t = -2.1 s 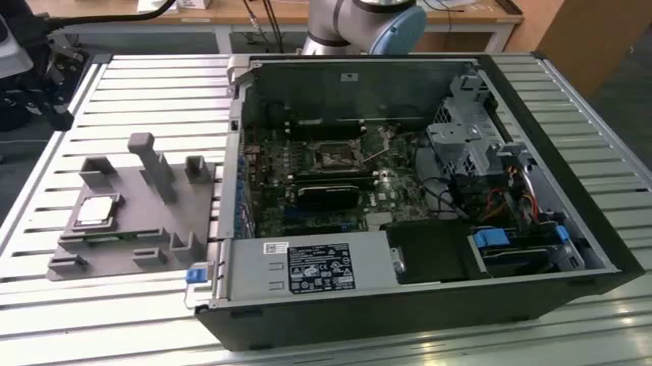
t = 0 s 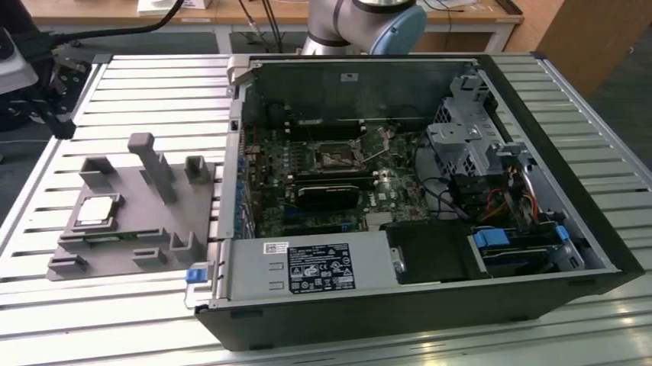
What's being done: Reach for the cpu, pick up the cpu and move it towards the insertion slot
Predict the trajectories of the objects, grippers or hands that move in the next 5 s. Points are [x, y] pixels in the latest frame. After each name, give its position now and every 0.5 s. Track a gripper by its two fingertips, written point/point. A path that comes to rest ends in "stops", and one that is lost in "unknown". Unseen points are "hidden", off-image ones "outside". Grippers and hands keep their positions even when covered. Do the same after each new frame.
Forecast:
gripper: [69, 133]/[68, 133] [66, 139]/[65, 139] [62, 145]/[62, 145] [63, 151]/[60, 151] [72, 155]/[53, 156] [84, 158]/[46, 160] [92, 162]/[42, 164] [94, 166]/[45, 169] [97, 170]/[49, 173] [99, 174]/[51, 176] [101, 176]/[54, 179]

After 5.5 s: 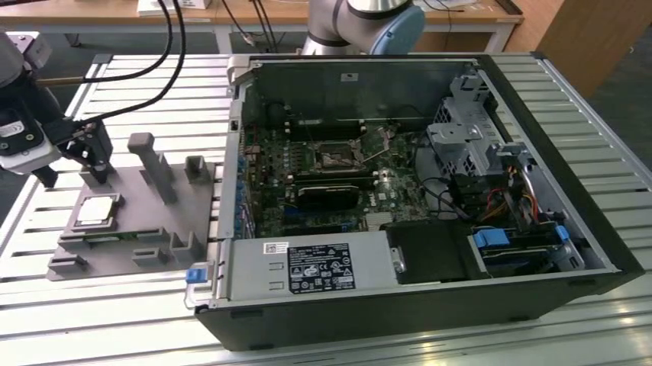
gripper: [103, 179]/[57, 182] [105, 184]/[59, 187] [106, 189]/[61, 192] [106, 194]/[61, 197] [106, 197]/[62, 200] [109, 200]/[65, 203] [110, 203]/[67, 206] [109, 205]/[66, 209] [111, 207]/[69, 210] stops

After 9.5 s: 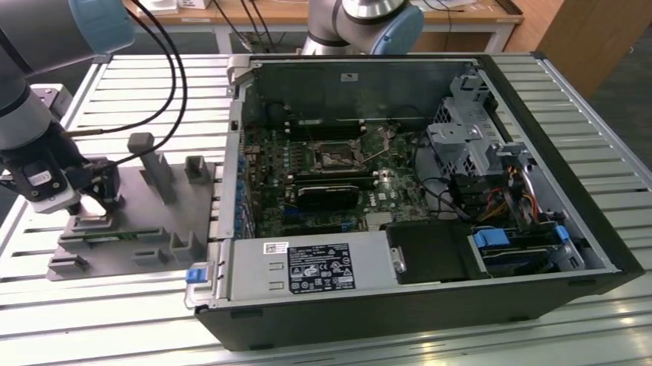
square silver CPU: [92, 205] [91, 205] [90, 204] [89, 202] [88, 201] [87, 199] [86, 198] [85, 196] [83, 195] stops
gripper: [110, 208]/[80, 210] [109, 207]/[79, 209] [109, 206]/[78, 208] [108, 205]/[78, 207] [108, 204]/[77, 206] [106, 201]/[75, 203] [105, 200]/[74, 201] [105, 199]/[73, 200] [103, 197]/[72, 199] stops

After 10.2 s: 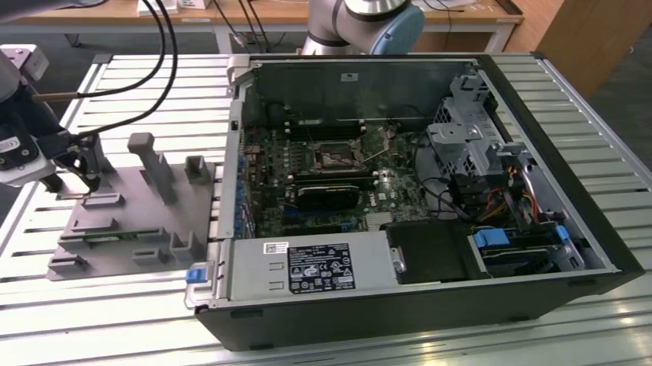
square silver CPU: [72, 183] [71, 182] [70, 180] [69, 179] [68, 178] [67, 176] [65, 174] [64, 172] [62, 170] stops
gripper: [95, 186]/[62, 187] [94, 185]/[61, 187] [93, 184]/[60, 186] [92, 182]/[58, 184] [90, 180]/[56, 182] [88, 178]/[54, 180] [87, 177]/[53, 178] [85, 175]/[51, 176] [84, 173]/[49, 174] [82, 171]/[47, 172] [81, 169]/[45, 170]

